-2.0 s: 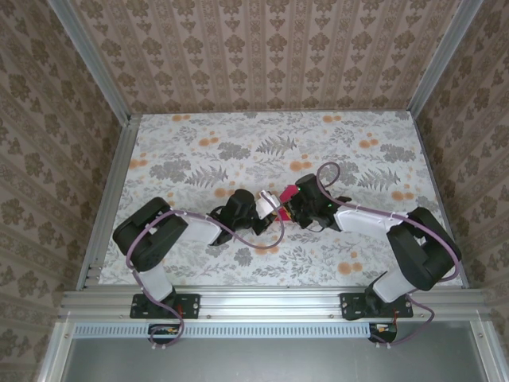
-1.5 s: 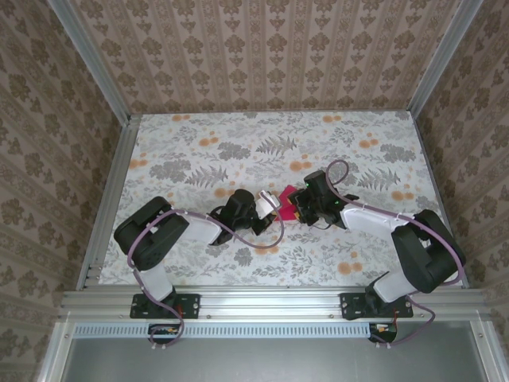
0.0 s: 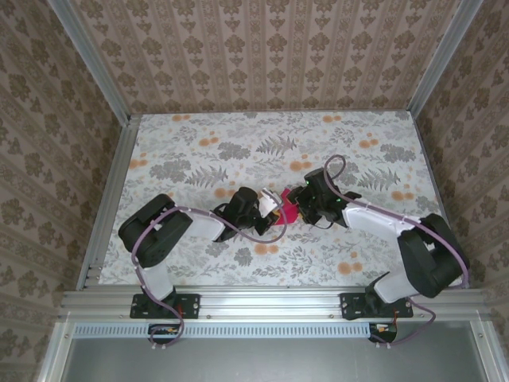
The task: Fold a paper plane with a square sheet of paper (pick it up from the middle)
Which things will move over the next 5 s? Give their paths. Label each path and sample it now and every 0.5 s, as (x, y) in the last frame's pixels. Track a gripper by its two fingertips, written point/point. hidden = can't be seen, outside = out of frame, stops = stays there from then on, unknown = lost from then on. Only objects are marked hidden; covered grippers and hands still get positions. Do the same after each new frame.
red folded paper: (285, 208) (278, 205) (274, 205) stops
robot's left gripper: (277, 215)/(278, 215) (272, 212)/(272, 212) (270, 209)/(270, 210) (268, 209)/(269, 209) (268, 208)/(268, 208) (268, 208)/(268, 208) (267, 210)/(269, 209) (256, 211)/(260, 210) (258, 214)/(263, 213) (257, 211)/(260, 210) (262, 211)/(263, 211)
robot's right gripper: (289, 200)/(298, 212) (291, 199)/(300, 207) (281, 204)/(288, 210) (273, 199)/(280, 205) (273, 203)/(281, 209) (272, 200)/(280, 207) (272, 201)/(280, 208) (272, 202)/(281, 208) (270, 201)/(281, 208) stops

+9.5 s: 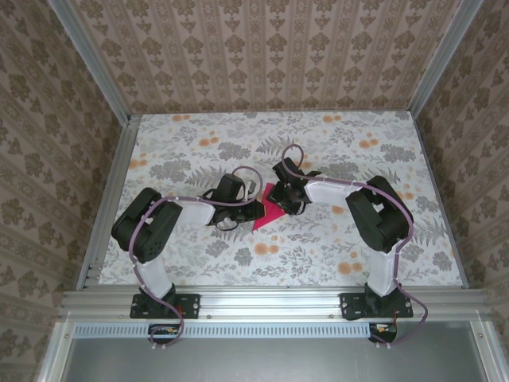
robot's right gripper: (272, 203)/(283, 210) (272, 203)/(283, 210) (272, 203)/(283, 211) (269, 201)/(282, 208) (270, 195)/(278, 198) (265, 208)/(267, 208) stops

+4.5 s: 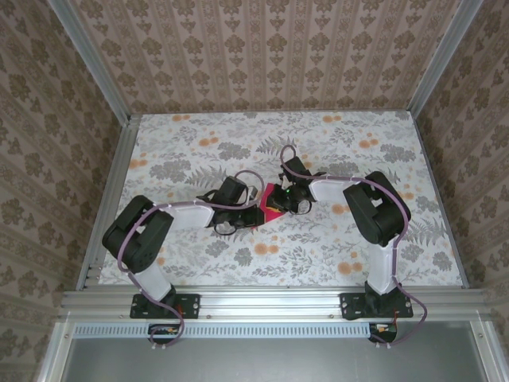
robot's right gripper: (268, 207)/(270, 208) (268, 207)/(270, 208) (268, 207)/(270, 208) (268, 207)/(270, 208) (268, 207)/(270, 209) (268, 207)/(270, 209) (268, 207)/(270, 209) (267, 206)/(270, 208) (265, 208)/(267, 209) (269, 204)/(271, 205) (279, 191)/(282, 192)

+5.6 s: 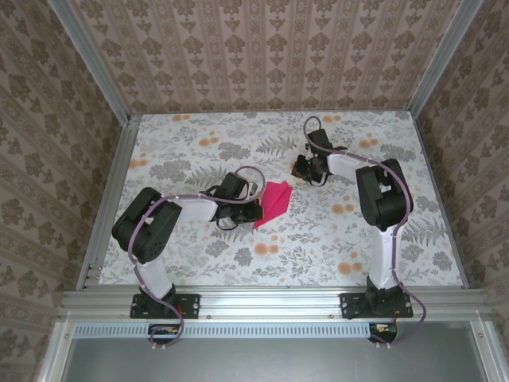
robot's left gripper: (261, 218)/(261, 218) (261, 218)/(262, 218) (262, 218)/(262, 218) (262, 217)/(264, 217) (257, 222)/(258, 222) (256, 223)/(257, 223) (257, 223)/(257, 222) (259, 218)/(260, 217) (255, 219)/(256, 219) (255, 220)/(255, 220) (253, 224)/(253, 224)
robot's right gripper: (293, 175)/(296, 176) (276, 190)/(279, 191) (266, 207)/(269, 208) (265, 206)/(267, 207) (264, 205)/(268, 206) (263, 204)/(267, 206) (259, 208)/(262, 210) stops

